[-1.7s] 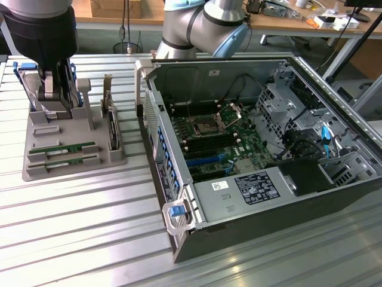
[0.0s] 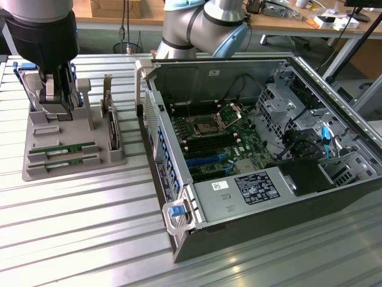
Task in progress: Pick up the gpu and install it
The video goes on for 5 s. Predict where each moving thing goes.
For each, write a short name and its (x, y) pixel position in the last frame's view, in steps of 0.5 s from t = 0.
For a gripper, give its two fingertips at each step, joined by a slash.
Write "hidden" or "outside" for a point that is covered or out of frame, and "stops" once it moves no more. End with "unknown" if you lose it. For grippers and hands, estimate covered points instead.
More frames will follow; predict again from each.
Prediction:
gripper: (67, 109)/(66, 118) (67, 109)/(67, 118) (68, 110)/(67, 119) (68, 111)/(67, 119) (68, 111)/(67, 120) (68, 112)/(67, 121) (69, 117)/(68, 126) (69, 118)/(68, 127) stops

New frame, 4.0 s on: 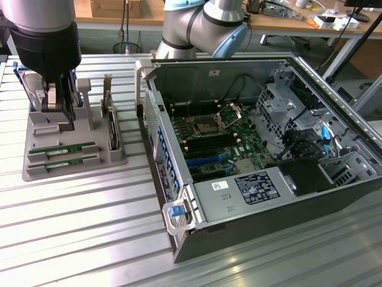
gripper: (69, 119)/(68, 128) (70, 120)/(69, 129) (70, 121)/(69, 129) (70, 122)/(69, 131) (71, 123)/(70, 132) (71, 124)/(70, 133) (71, 125)/(70, 134) (71, 126)/(71, 134) stops

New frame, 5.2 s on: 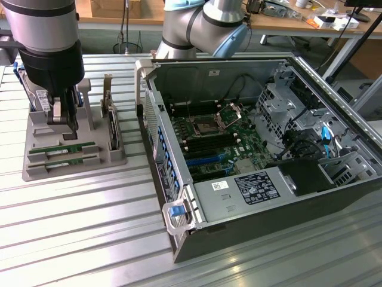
gripper: (72, 129)/(71, 137) (73, 130)/(72, 138) (73, 130)/(72, 139) (73, 131)/(72, 140) (73, 132)/(72, 140) (73, 133)/(73, 141) (74, 133)/(73, 142) stops

